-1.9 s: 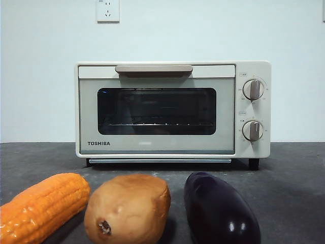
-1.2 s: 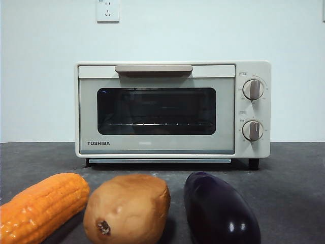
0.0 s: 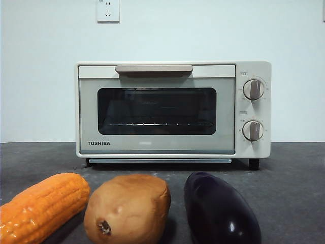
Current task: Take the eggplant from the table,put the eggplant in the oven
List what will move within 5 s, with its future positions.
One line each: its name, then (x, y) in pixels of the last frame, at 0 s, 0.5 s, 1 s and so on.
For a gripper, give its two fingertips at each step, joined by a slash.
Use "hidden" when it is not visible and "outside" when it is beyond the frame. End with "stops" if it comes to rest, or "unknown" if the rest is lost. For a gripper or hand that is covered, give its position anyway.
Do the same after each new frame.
purple eggplant: (221, 213) (221, 213) (221, 213) (221, 213) (227, 196) (265, 87) hidden hidden hidden hidden (231, 73)
oven door with glass window: (157, 109) (157, 109) (157, 109) (157, 109) (157, 109) (157, 109) (157, 109) (156, 109) (155, 135) (153, 163) (153, 163)
left gripper: outside (12, 39)/(16, 35) (13, 38)/(17, 34) (14, 38)/(18, 34) (21, 37)/(25, 32) (63, 28)/(67, 24) (115, 46)/(119, 43) (144, 70)/(148, 67) (130, 59)/(135, 57) (86, 51)/(91, 48) (13, 79)/(16, 77)
right gripper: outside (305, 0)/(314, 28) (255, 37)/(294, 75) (199, 134)/(251, 149) (185, 184)/(227, 180) (218, 81)/(242, 77) outside outside outside outside (195, 74)/(205, 66)

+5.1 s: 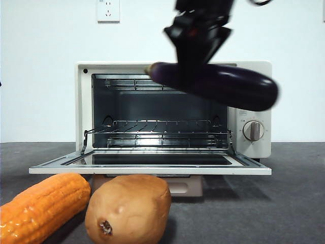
purple eggplant: (215, 85) (176, 109) (169, 116) (169, 116) (169, 116) (169, 116) (169, 116) (169, 111) (168, 108) (167, 111) (167, 111)
oven door with glass window: (153, 163) (153, 163) (153, 163) (153, 163) (153, 163) (153, 163) (154, 162) (154, 145) (156, 113) (158, 109) (158, 109)
left gripper: (0, 86)/(1, 84) (0, 85)/(1, 83) (0, 86)/(3, 82) (5, 102)/(9, 98) (19, 145)/(24, 140) (31, 176)/(38, 171) (40, 185)/(46, 179) (54, 169)/(59, 164) (72, 117)/(75, 114) (79, 62)/(82, 59) (37, 33)/(40, 30)
right gripper: (184, 89)/(193, 80) (157, 115)/(162, 105) (150, 121)/(154, 110) (145, 122)/(152, 109) outside outside outside outside outside outside (279, 38)/(284, 43)

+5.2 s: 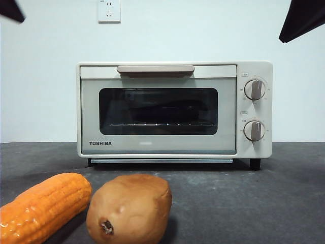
right gripper: (279, 38)/(284, 43) (296, 66)/(299, 71) (301, 76)/(305, 81) (301, 76)/(305, 81) (301, 76)/(305, 81) (301, 76)/(305, 81) (301, 76)/(305, 81) outside outside outside outside

